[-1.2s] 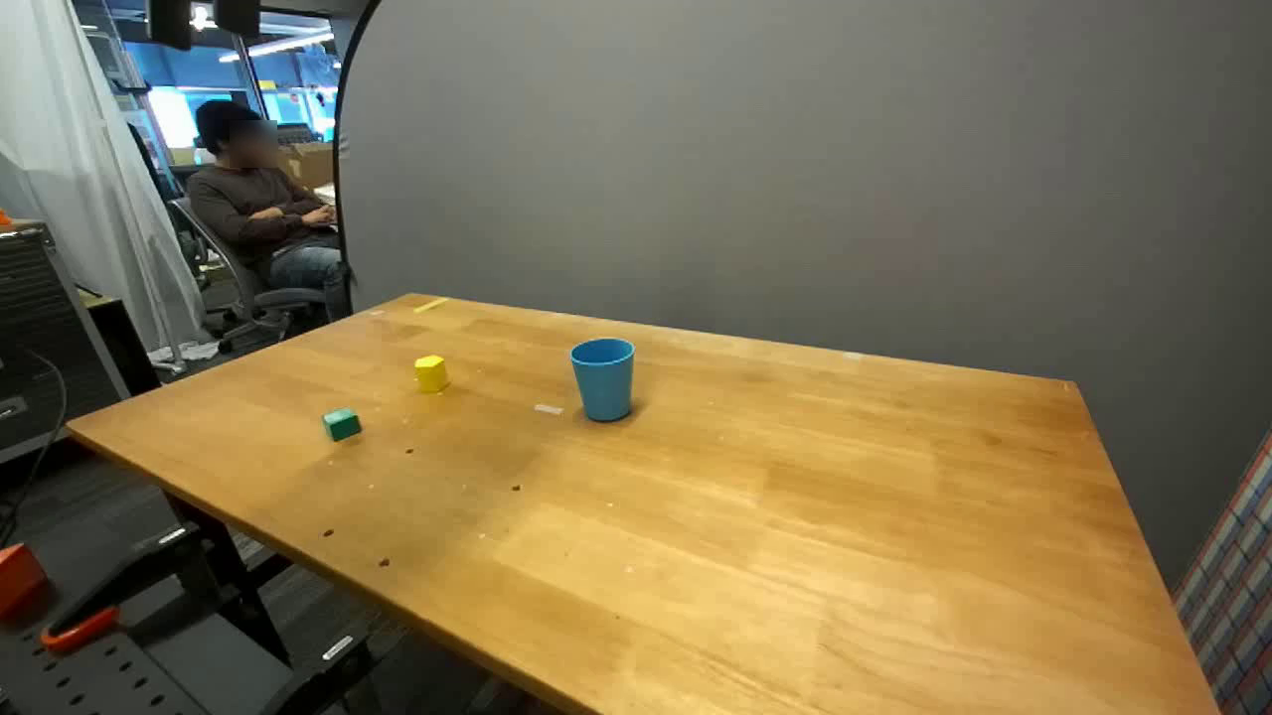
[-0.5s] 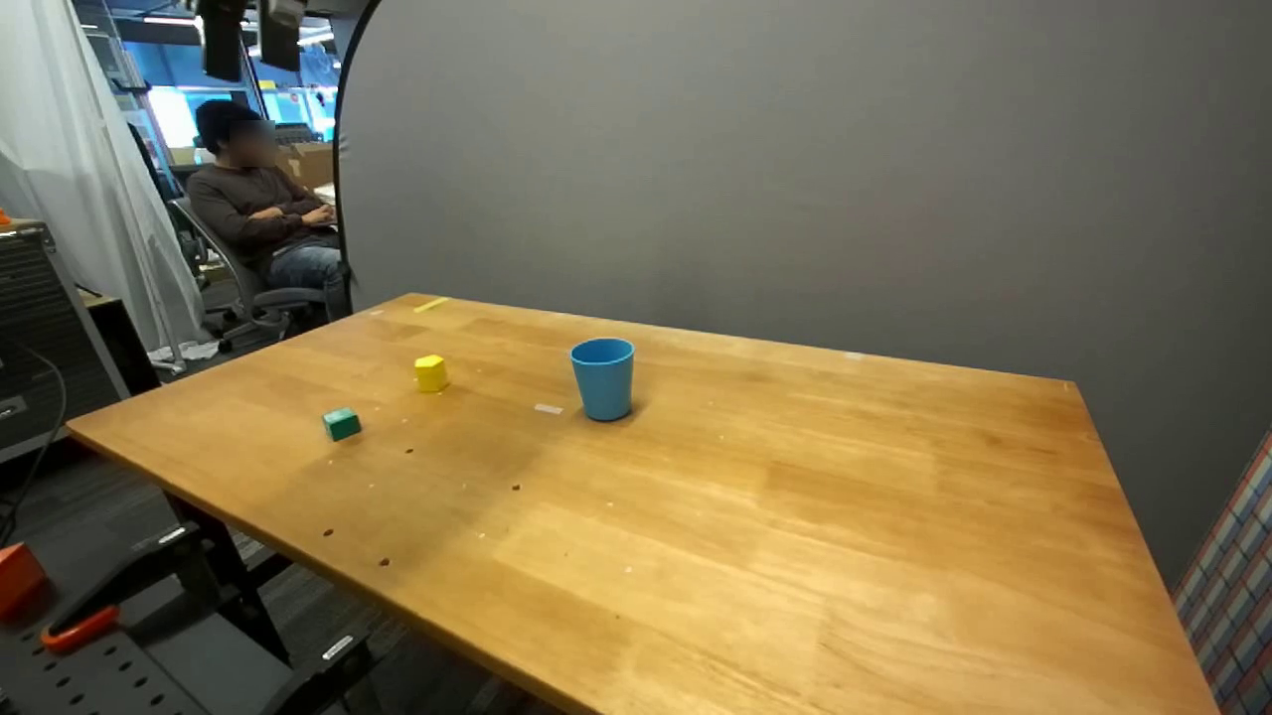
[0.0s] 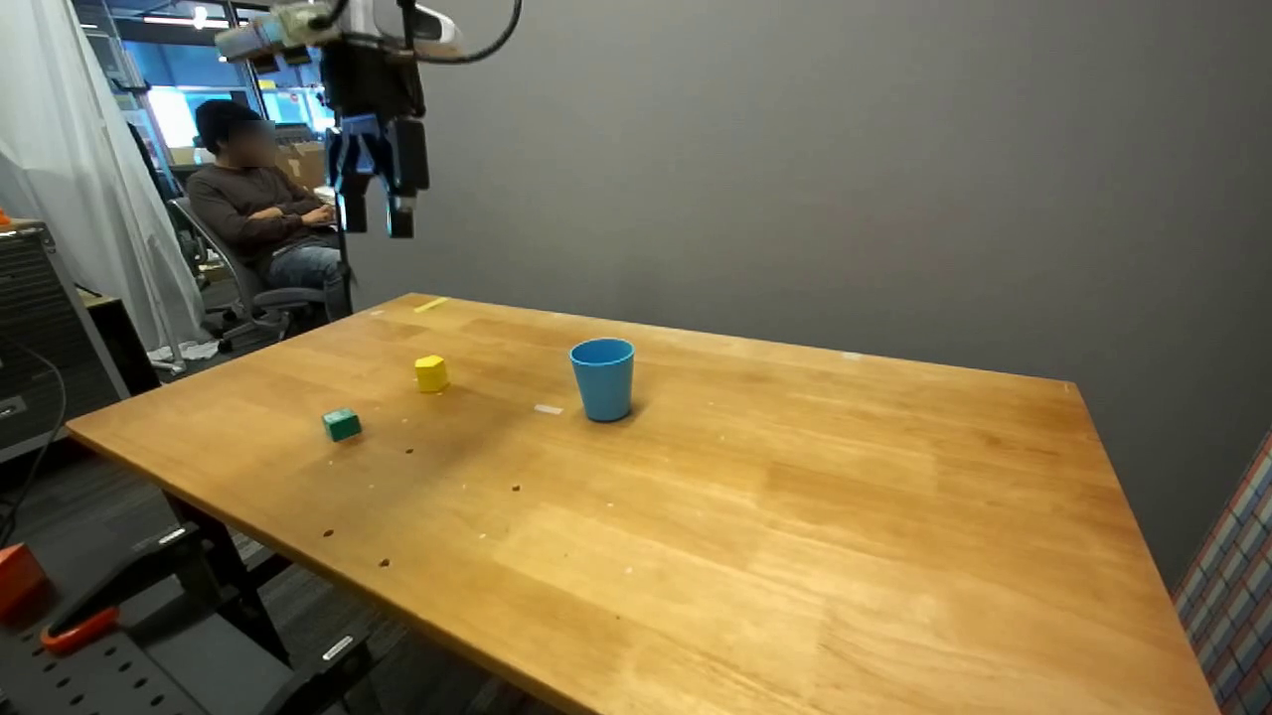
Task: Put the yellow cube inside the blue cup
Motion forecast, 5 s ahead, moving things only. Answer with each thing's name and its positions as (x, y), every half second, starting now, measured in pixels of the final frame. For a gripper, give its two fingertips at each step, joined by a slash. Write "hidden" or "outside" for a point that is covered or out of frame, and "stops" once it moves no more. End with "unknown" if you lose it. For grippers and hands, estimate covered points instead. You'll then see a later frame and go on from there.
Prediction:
yellow block: (431, 373) (431, 373) (431, 373) (431, 373) (435, 374) (452, 358) (494, 315) (552, 282) (592, 290) (600, 311) (602, 328)
gripper: (402, 236)/(359, 232) (433, 313)/(393, 303) (428, 344)/(390, 331) (432, 363)/(394, 352) (454, 379)/(425, 372) (459, 377)/(444, 373) (512, 309)/(500, 307) (574, 280)/(567, 282) (608, 292)/(604, 294) (614, 312)/(612, 314) (615, 323)/(613, 325)

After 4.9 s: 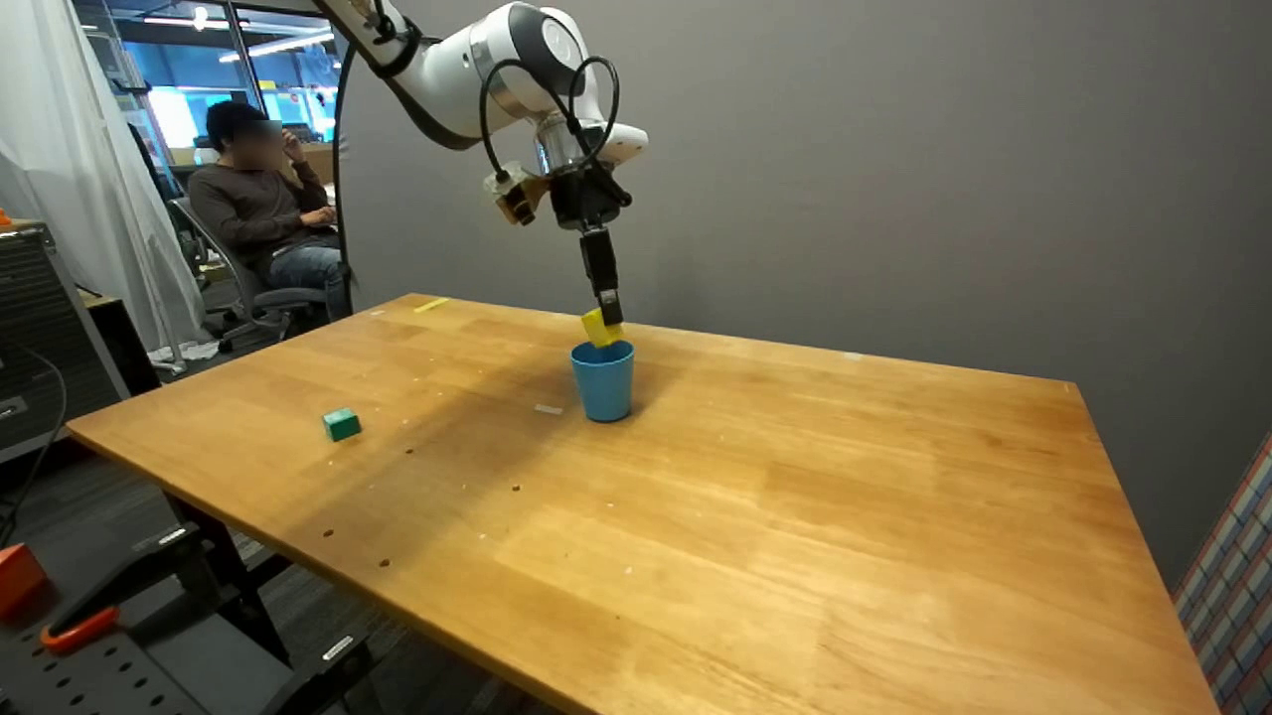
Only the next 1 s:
gripper: (616, 324)/(614, 326) (589, 294)/(575, 298) (544, 183)/(509, 191)

